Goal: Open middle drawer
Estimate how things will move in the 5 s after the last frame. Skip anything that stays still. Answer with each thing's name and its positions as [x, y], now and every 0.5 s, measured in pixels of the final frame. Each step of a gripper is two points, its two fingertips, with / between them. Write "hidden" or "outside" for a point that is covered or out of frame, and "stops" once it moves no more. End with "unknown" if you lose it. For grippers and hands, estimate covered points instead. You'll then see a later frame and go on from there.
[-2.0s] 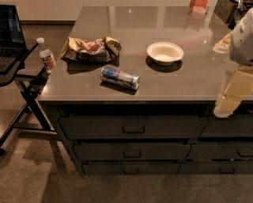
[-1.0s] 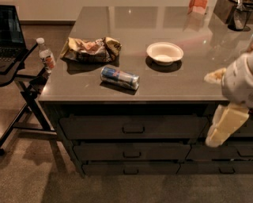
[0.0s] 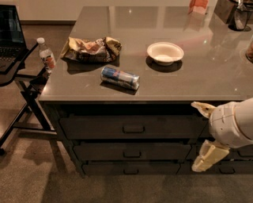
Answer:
robot gripper: [192, 104]/[195, 170] [188, 107]/[192, 172] [174, 117]/[179, 178] [169, 126]/[172, 183] [163, 136]/[165, 189] [159, 142]/[159, 192] [158, 142]/[158, 191] [161, 142]/[157, 187] [162, 142]/[156, 183] [163, 141]/[156, 180] [168, 138]/[155, 172]

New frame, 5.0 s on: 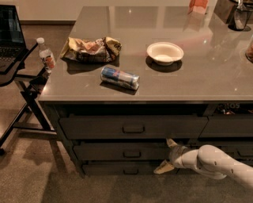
robot gripper: [168, 138]/[155, 172] [166, 138]/[154, 172] [160, 138]/[150, 171] [159, 139]/[150, 169] [155, 140]/[149, 160] [152, 141]/[150, 153] [152, 141]/[150, 151] [152, 142]/[151, 151] stops

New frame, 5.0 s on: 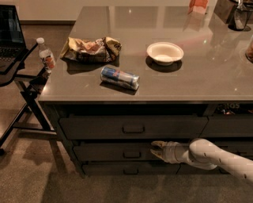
robot gripper: [151, 143]/[151, 150] [151, 143]/[151, 150] [155, 141]/[150, 162] [158, 139]/[149, 171] [157, 139]/[149, 166] [155, 139]/[148, 160] [153, 140]/[149, 153] stops

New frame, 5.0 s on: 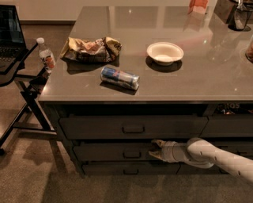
robot gripper: [152, 141]/[149, 152] [153, 141]/[149, 154] [155, 141]/[151, 157] [155, 141]/[151, 155] [154, 141]/[152, 152] stops

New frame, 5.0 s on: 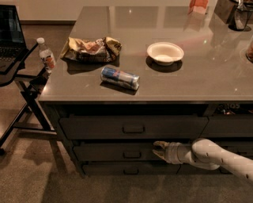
robot gripper: [154, 144]/[153, 151] [154, 144]/[153, 150] [154, 144]/[153, 150] [154, 144]/[153, 150] [154, 144]/[153, 150] [159, 141]/[153, 161] [163, 138]/[153, 171] [160, 139]/[151, 166] [159, 139]/[150, 161] [157, 140]/[150, 155] [155, 142]/[150, 155]

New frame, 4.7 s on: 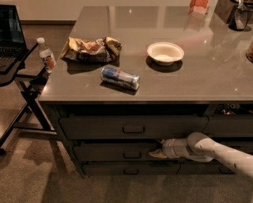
dark gray drawer: [132, 151] [132, 153] [132, 154] [132, 156] [132, 156] [132, 156] [132, 156] [132, 157] stops
robot gripper: [156, 140]/[149, 153] [155, 143]/[150, 156] [153, 146]/[150, 158] [152, 148]/[150, 161] [153, 149]/[150, 161] [153, 149]/[150, 161] [153, 149]/[150, 161] [153, 150]/[151, 162] [153, 152]/[151, 163] stops

